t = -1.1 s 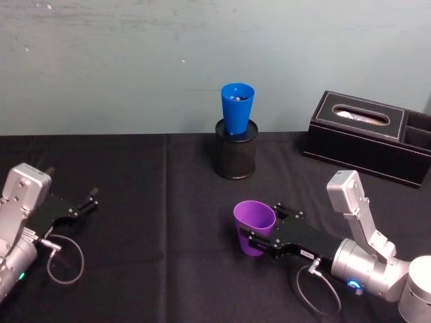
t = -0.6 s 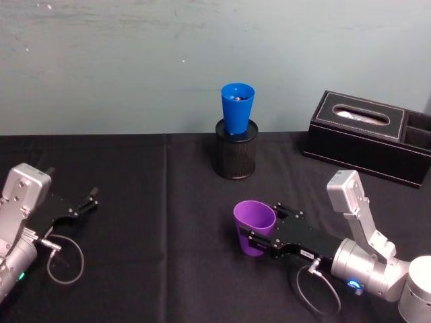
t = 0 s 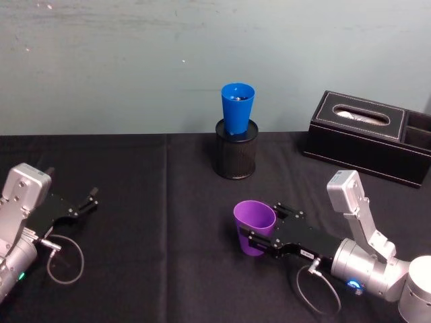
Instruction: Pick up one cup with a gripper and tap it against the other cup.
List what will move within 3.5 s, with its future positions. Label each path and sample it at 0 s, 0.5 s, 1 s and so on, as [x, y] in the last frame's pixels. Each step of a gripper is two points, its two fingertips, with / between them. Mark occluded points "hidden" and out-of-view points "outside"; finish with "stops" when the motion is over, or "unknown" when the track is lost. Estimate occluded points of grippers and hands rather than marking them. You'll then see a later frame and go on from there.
robot's right gripper: [242, 226]/[259, 205] [239, 229]/[263, 203] [239, 227]/[264, 199] [252, 195]/[282, 169] [288, 175]/[326, 160] [293, 179]/[331, 165] stops

